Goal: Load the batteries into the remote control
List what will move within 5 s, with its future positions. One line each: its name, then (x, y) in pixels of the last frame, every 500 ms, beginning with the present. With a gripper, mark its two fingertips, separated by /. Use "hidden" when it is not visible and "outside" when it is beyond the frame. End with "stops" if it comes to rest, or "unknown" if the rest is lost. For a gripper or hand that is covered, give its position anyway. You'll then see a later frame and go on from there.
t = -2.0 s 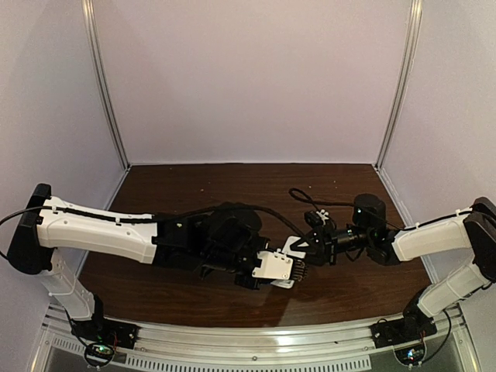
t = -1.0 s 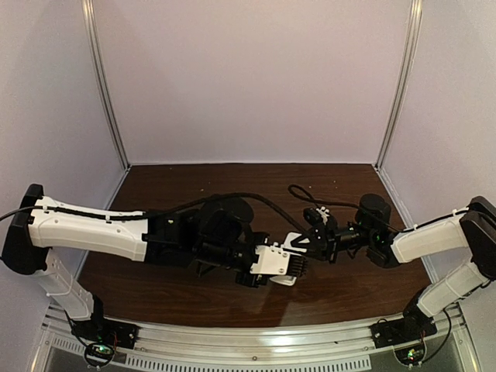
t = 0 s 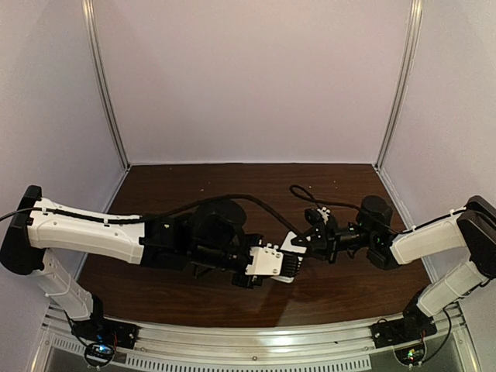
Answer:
robot's left gripper: (285, 266)/(285, 269) (285, 259)/(283, 271) (283, 254)/(280, 274) (254, 209)/(266, 248) (260, 243)/(278, 261) (270, 257)/(286, 267) (273, 262)/(289, 269) (273, 262)/(290, 270) (274, 265)/(291, 274) (275, 266)/(288, 273) (277, 260)/(292, 267)

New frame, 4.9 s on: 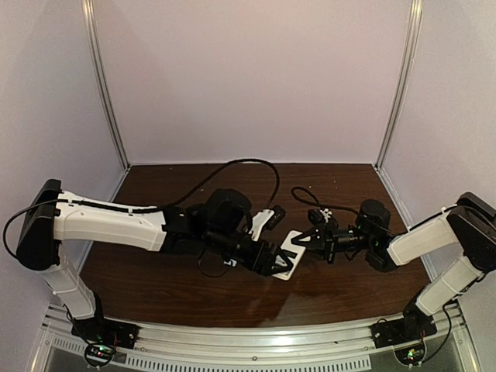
white remote control: (288, 255) (289, 254) (291, 256) (294, 260) (294, 262) (293, 265) (310, 244) (328, 222) (346, 203) (351, 203) (356, 207)
orange and black battery: hidden (282, 267) (285, 271) (289, 275) hidden hidden hidden hidden (335, 212) (339, 212) (344, 217)
robot's left gripper: (277, 261)/(291, 268) (272, 247)/(287, 256) (258, 233)/(270, 257) (257, 244)/(260, 276) (277, 251)/(276, 280) (286, 256)/(284, 283) (286, 253)/(283, 282) (268, 200)/(282, 230) (291, 238)/(302, 255) (311, 246)/(321, 261) (318, 247)/(324, 255)
robot's right gripper: (292, 241)/(292, 245) (293, 240)/(293, 244) (294, 234)/(294, 236) (295, 248)/(296, 250) (293, 252)/(294, 254) (293, 251)/(294, 253) (292, 250)/(293, 252) (325, 218)/(326, 221) (353, 192)/(354, 195) (357, 192)/(358, 195) (360, 196)/(361, 198)

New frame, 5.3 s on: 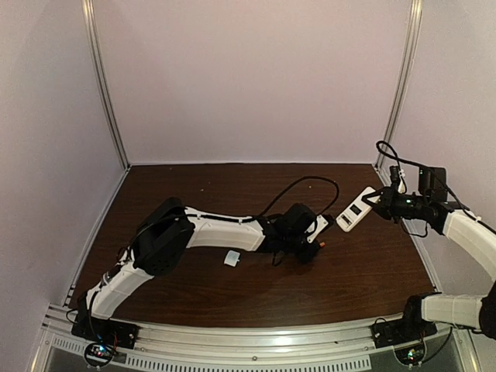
white remote control: (358, 209) (358, 209) (359, 209) (358, 210) (357, 209) (355, 210) (345, 215) (335, 221) (328, 225) (327, 227) (326, 229)
orange and black battery: (346, 219) (346, 219) (347, 219) (346, 220) (345, 220) (343, 220) (334, 227) (325, 233) (319, 238) (317, 240) (317, 243)
orange and black battery: (319, 246) (269, 232) hidden hidden hidden (212, 270) stops
robot's left gripper: (315, 248)/(316, 249) (266, 234)/(267, 235) (213, 252)/(215, 252) (209, 273)/(211, 272) (212, 276)/(219, 273) (205, 270)/(230, 260) (193, 240)/(218, 247) (206, 257)/(212, 279) (210, 262)/(206, 277) (214, 263)/(210, 276) (216, 268)/(213, 276)
robot's right gripper: (363, 199)/(365, 201) (364, 199)/(365, 201) (364, 199)/(366, 201) (364, 200)/(365, 202) (362, 198)/(364, 201) (360, 199)/(361, 201) (350, 203)/(352, 205) (338, 211)/(339, 213) (332, 214)/(333, 215) stops

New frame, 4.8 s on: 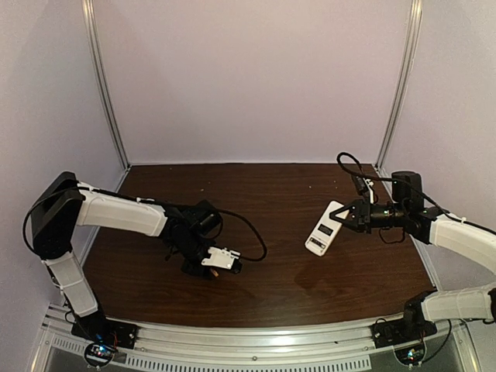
white remote control: (326, 229) (324, 232) (315, 242) (295, 245) (285, 251) (280, 256) (276, 258) stops
orange and black battery: (317, 242) (314, 246) (305, 255) hidden hidden hidden hidden hidden hidden hidden hidden
orange and black battery: (212, 270) (219, 268) (243, 258) hidden hidden hidden hidden hidden hidden hidden hidden
robot's left gripper: (215, 266)/(210, 279) (214, 273)/(213, 275) (243, 261)/(242, 264) (270, 267)/(269, 270) (268, 269)/(267, 272) (263, 270)/(262, 273) (264, 273)/(263, 276) (266, 276)/(264, 282) (267, 279)/(265, 284) (266, 281)/(264, 285) (258, 284)/(256, 288)
robot's right gripper: (330, 216)/(331, 218) (328, 218)/(329, 219) (318, 230)/(319, 232) (298, 233)/(299, 235) (287, 240)/(287, 242) (285, 244)/(285, 246) (282, 247)/(282, 249) stops

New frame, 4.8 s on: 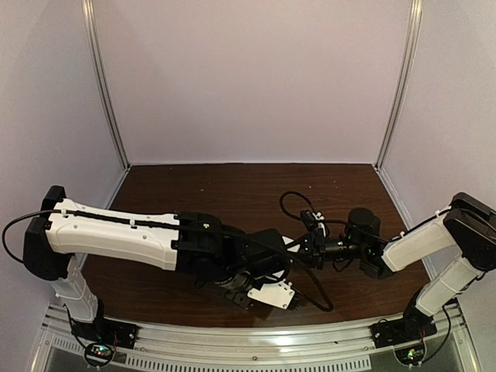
white remote control: (274, 260) (274, 260) (274, 260) (273, 261) (272, 261) (271, 261) (270, 261) (272, 259) (278, 239) (282, 228) (283, 223)
orange and black battery: hidden hidden hidden hidden hidden hidden hidden (263, 273) (266, 252) (268, 238) (268, 233)
orange and black battery: hidden hidden hidden hidden hidden hidden hidden (260, 277) (263, 256) (265, 241) (265, 236)
robot's left gripper: (260, 283)/(258, 287) (259, 281)/(256, 286) (260, 278)/(257, 283) (261, 278)/(259, 281) (264, 279)/(262, 283) (266, 276)/(263, 284) (262, 279)/(257, 288) (257, 231)/(254, 260) (203, 186)/(225, 216) (228, 226)/(250, 266) (245, 218)/(265, 252)
robot's right gripper: (281, 250)/(281, 253) (280, 250)/(280, 252) (279, 250)/(279, 252) (278, 250)/(278, 252) (277, 250)/(278, 253) (277, 250)/(277, 253) (277, 250)/(277, 252) (278, 246)/(278, 249) (285, 225)/(285, 228) (292, 210)/(292, 213) (291, 213)/(291, 216)

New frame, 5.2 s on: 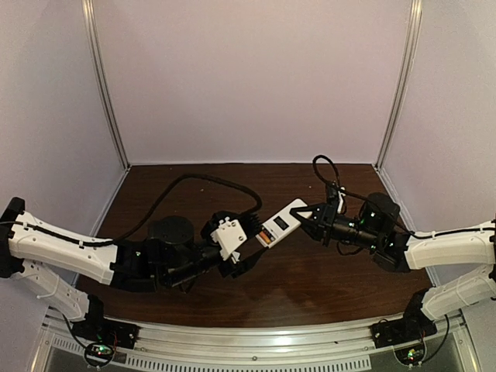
robot's left gripper: (249, 217)/(267, 248) (255, 226)/(269, 254) (254, 226)/(268, 254) (257, 226)/(268, 249) (258, 229)/(268, 248) (258, 236)/(263, 253) (255, 238)/(260, 256) (228, 219)/(240, 243) (229, 209)/(248, 249) (254, 225)/(266, 259) (260, 228)/(270, 259)

